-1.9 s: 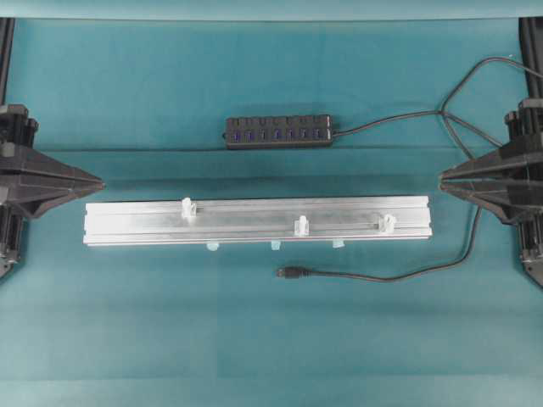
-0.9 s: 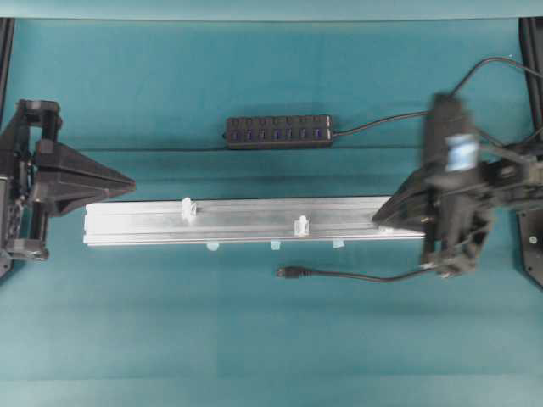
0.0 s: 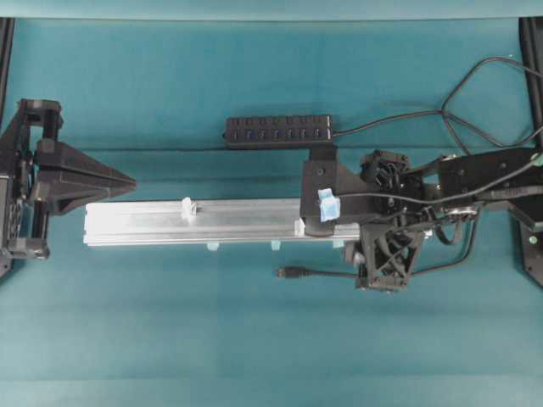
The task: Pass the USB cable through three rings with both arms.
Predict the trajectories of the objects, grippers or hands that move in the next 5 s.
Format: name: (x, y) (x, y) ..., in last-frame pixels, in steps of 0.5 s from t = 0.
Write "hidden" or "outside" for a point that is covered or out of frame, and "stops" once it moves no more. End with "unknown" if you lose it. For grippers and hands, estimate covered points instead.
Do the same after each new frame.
robot's right gripper: (351, 235) (348, 237) (335, 241) (331, 247) (330, 255) (315, 271) (316, 273) (323, 273) stops

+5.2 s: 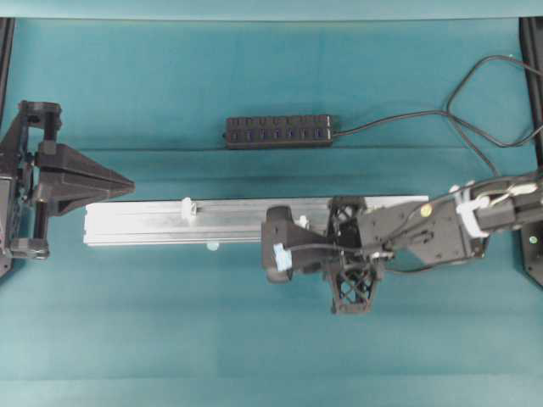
black USB cable: (487, 207) (499, 191) (512, 170) (520, 151) (521, 146) (522, 146) (526, 144) (528, 146) (526, 147) stops
robot's left gripper: (113, 185) (112, 181) (111, 180) (111, 180) (111, 180) (111, 180) (114, 179) (157, 185) (209, 187) (304, 179) (327, 192)
robot's right gripper: (335, 264) (356, 248) (404, 212) (453, 208) (450, 216) (432, 220) (413, 222) (412, 224) (408, 224) (405, 225) (402, 225)

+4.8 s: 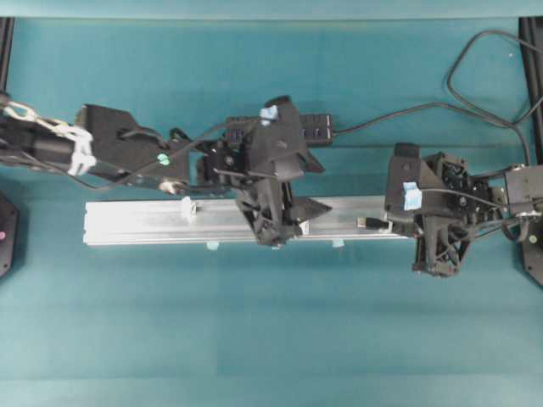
black USB cable: (524, 149) (523, 150) (523, 151) (523, 151) (523, 151) (523, 151) (523, 151) (518, 153) (506, 156) (498, 158) (498, 158)
robot's left gripper: (320, 189) (345, 198) (359, 221) (371, 226) (371, 227) (370, 226) (370, 226) (361, 227) (346, 207) (341, 207) (341, 207)
robot's right gripper: (403, 225) (400, 225) (400, 225) (400, 225) (400, 225) (400, 225) (402, 225) (412, 221) (407, 213) (377, 206) (367, 207)

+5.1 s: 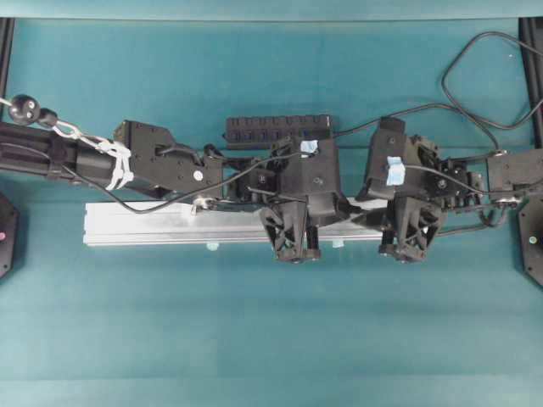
black USB cable: (498, 158) (497, 158) (500, 159) (499, 162) (499, 164) (491, 166) (482, 168) stops
robot's left gripper: (341, 207) (335, 208) (324, 210) (255, 197) (238, 197) (238, 196) (243, 201) (260, 212) (272, 221) (273, 231) (277, 236)
robot's right gripper: (367, 207) (361, 210) (360, 212) (355, 216) (347, 222) (331, 224) (319, 229) stops

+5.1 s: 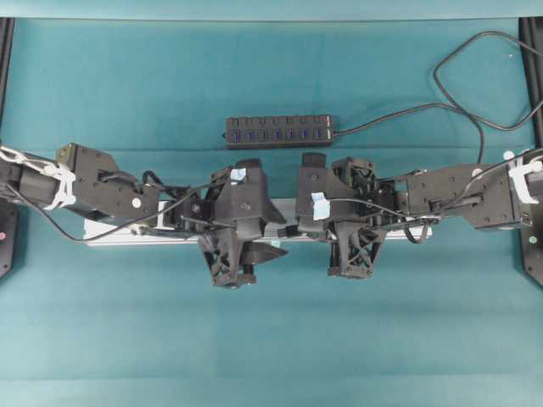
black USB cable: (479, 168) (479, 168) (479, 168) (479, 168) (478, 168) (466, 168) (450, 170) (438, 171) (435, 171) stops
robot's left gripper: (278, 235) (292, 228) (289, 231) (287, 230) (288, 229) (274, 226) (248, 223) (230, 223) stops
robot's right gripper: (317, 228) (317, 229) (317, 229) (317, 229) (315, 228) (313, 228) (301, 215) (270, 211) (261, 219) (258, 226) (257, 223)

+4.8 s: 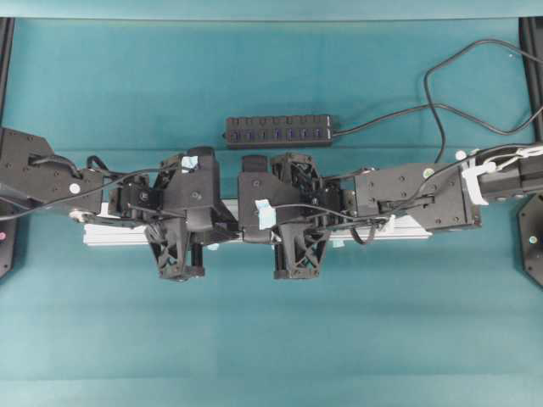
black USB cable: (434, 171) (430, 173) (426, 176) (422, 179) (417, 183) (413, 189) (410, 193) (408, 196) stops
robot's left gripper: (227, 225) (214, 219) (164, 214) (108, 212) (104, 213) (102, 215) (103, 213) (109, 213) stops
robot's right gripper: (257, 226) (252, 218) (248, 216) (235, 207) (226, 202) (218, 200) (206, 203) (204, 204) (199, 208) (203, 209) (200, 212)

